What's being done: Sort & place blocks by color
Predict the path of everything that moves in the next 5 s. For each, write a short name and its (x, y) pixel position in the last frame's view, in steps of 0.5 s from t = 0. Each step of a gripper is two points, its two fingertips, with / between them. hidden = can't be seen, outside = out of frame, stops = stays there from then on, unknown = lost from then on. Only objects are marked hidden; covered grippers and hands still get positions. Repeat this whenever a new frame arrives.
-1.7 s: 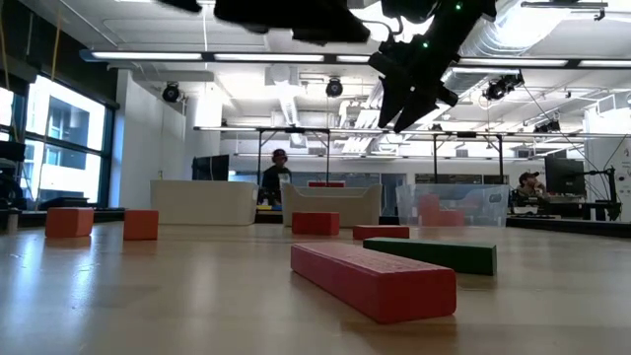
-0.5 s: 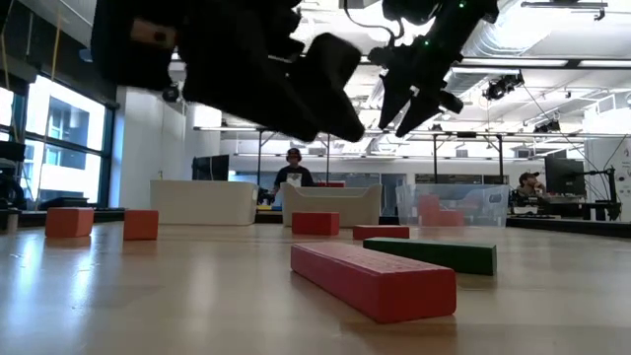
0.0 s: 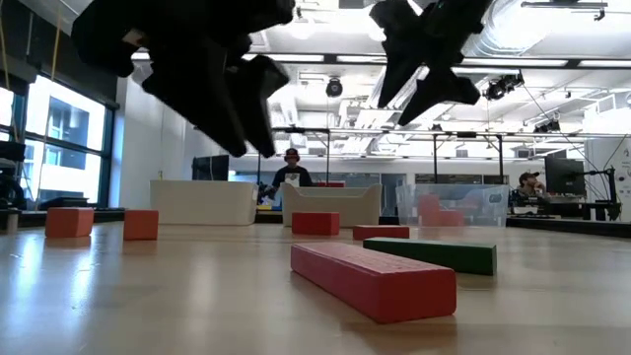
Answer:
robot's left gripper: (268, 155)/(242, 155) (203, 179)/(175, 181) (167, 161)/(130, 164) (161, 111)/(126, 107) (160, 100)/(128, 96) (162, 100)/(131, 95) (163, 99)/(132, 95) (168, 99)/(138, 95) (171, 98)/(143, 95) stops
robot's right gripper: (381, 109)/(399, 125) (393, 70)/(415, 96) outside outside outside (288, 48)/(350, 96) (323, 94)/(383, 130) (321, 185)/(389, 213) (331, 273)/(405, 289) (346, 290)/(419, 302) (382, 304)/(452, 309)

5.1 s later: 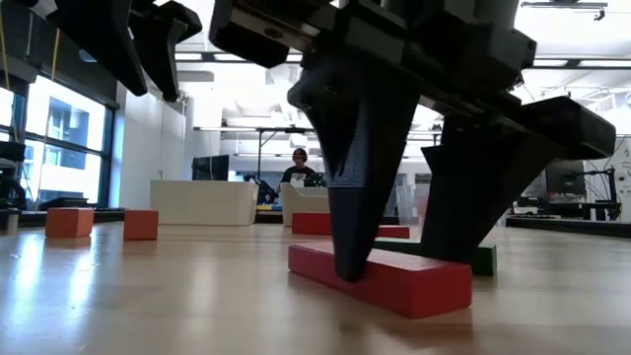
long red block: (380, 278) (420, 270) (390, 209) (357, 143) (326, 91) (312, 77) (293, 77) (270, 70) (253, 45) (254, 47) (253, 70)
robot's left gripper: (173, 98)/(145, 96) (173, 98)/(145, 96) (172, 98)/(145, 95) (169, 105)/(143, 98) (188, 114)/(173, 100) (203, 104)/(195, 75) (227, 65)/(226, 22) (226, 65)/(230, 23) (226, 67)/(234, 26) (231, 50)/(233, 39) (241, 63)/(242, 57)
robot's right gripper: (389, 303)/(457, 307) (434, 308)/(490, 303) (437, 290)/(463, 286) (361, 130)/(380, 135) (350, 100)/(360, 101) (336, 85)/(339, 85) (312, 86)/(310, 85) (299, 82)/(296, 81) (278, 60)/(277, 59) (278, 61)/(279, 61) (289, 69)/(291, 69)

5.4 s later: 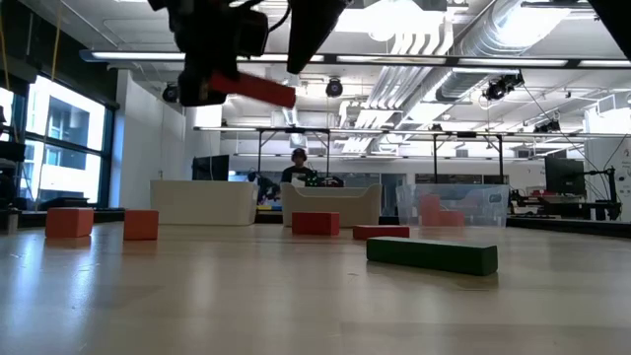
long red block: (252, 89) (244, 113) (236, 137) (232, 151) hidden hidden hidden hidden hidden hidden hidden
robot's left gripper: (230, 91)/(231, 86) (234, 131)/(235, 128) (229, 145)/(231, 145) (212, 166)/(213, 166) (208, 191)/(209, 192) (205, 206)/(206, 206) (203, 205)/(207, 206) (201, 205)/(209, 206) (206, 181)/(214, 182) (224, 150)/(232, 146) (220, 100)/(226, 92)
robot's right gripper: (293, 75)/(296, 74) (297, 97)/(306, 95) (296, 109)/(310, 109) (283, 108)/(300, 111) (280, 109)/(300, 114) (281, 104)/(304, 113) (282, 98)/(307, 108) (285, 91)/(311, 102) (300, 87)/(327, 98) (332, 88)/(351, 96) (387, 127)/(397, 130)

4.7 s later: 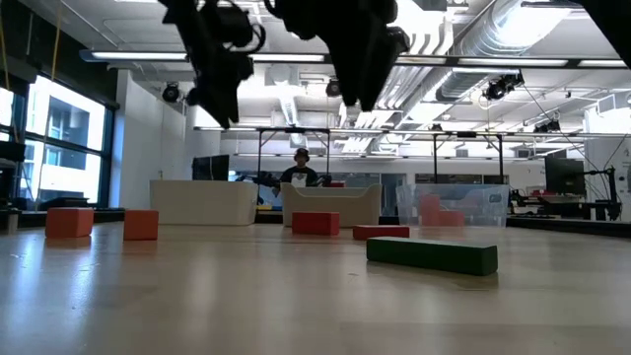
long green block: (432, 255) (432, 255) (432, 255) (432, 255) (432, 255) (432, 255) (428, 255) (374, 202) (332, 153) (319, 134) (315, 136)
robot's left gripper: (227, 128)/(235, 122) (214, 85)/(220, 75) (202, 76)/(207, 65) (187, 100)/(192, 90) (183, 102)/(189, 92) (184, 102)/(189, 92) (185, 102)/(190, 92) (185, 102)/(190, 92) (189, 101)/(195, 91) (206, 96)/(209, 87) (209, 95)/(213, 86)
robot's right gripper: (353, 108)/(368, 113) (406, 134)/(414, 139) (473, 138)/(470, 148) (427, 136)/(438, 148) (423, 207)/(441, 205) (460, 272)/(475, 261) (463, 268)/(469, 265) (395, 211)/(402, 211) (343, 156)/(350, 158) (324, 141)/(330, 143) (317, 144)/(323, 146)

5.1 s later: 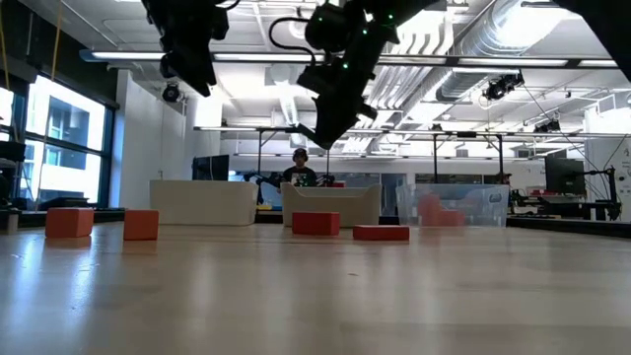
long green block: (314, 136) (314, 131) (317, 160) hidden hidden hidden hidden hidden hidden hidden hidden
robot's left gripper: (208, 96)/(213, 86) (206, 96)/(215, 85) (206, 96)/(216, 85) (207, 96)/(216, 85) (206, 96)/(216, 85) (206, 96)/(216, 85) (203, 98)/(214, 86) (176, 99)/(185, 85) (157, 86)/(156, 71) (109, 117)/(98, 108) (74, 167)/(56, 165)
robot's right gripper: (318, 145)/(323, 146) (317, 140)/(321, 141) (322, 168)/(325, 169) (330, 193)/(333, 194) (336, 213)/(340, 213) (337, 214)/(343, 214) (331, 192)/(338, 193) (316, 149)/(323, 151) (319, 123)/(327, 128) (311, 112)/(319, 118) (300, 104)/(308, 111)

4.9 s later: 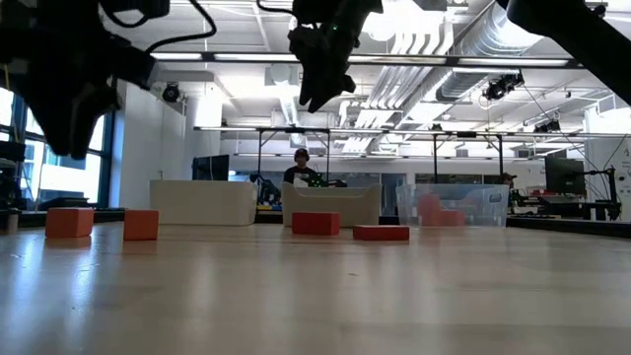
orange block: (69, 222) (69, 222) (70, 222) (70, 222) (71, 222) (71, 222) (74, 222) (144, 178) (214, 132) (251, 101) (261, 94)
robot's left gripper: (78, 159)/(62, 156) (56, 190)/(31, 192) (54, 210)/(29, 216) (72, 212)/(51, 216) (84, 212)/(66, 216) (77, 222)/(59, 226) (75, 223)/(65, 224) (132, 193)/(125, 190) (215, 137)/(214, 132) (251, 102)/(253, 97) (260, 99)/(263, 95)
robot's right gripper: (301, 105)/(309, 112) (300, 105)/(308, 111) (300, 105)/(308, 111) (300, 105)/(308, 111) (300, 104)/(308, 111) (300, 105)/(308, 111) (301, 105)/(309, 111) (306, 106)/(312, 112) (311, 103)/(316, 109) (316, 106)/(318, 111) (305, 97)/(302, 102)

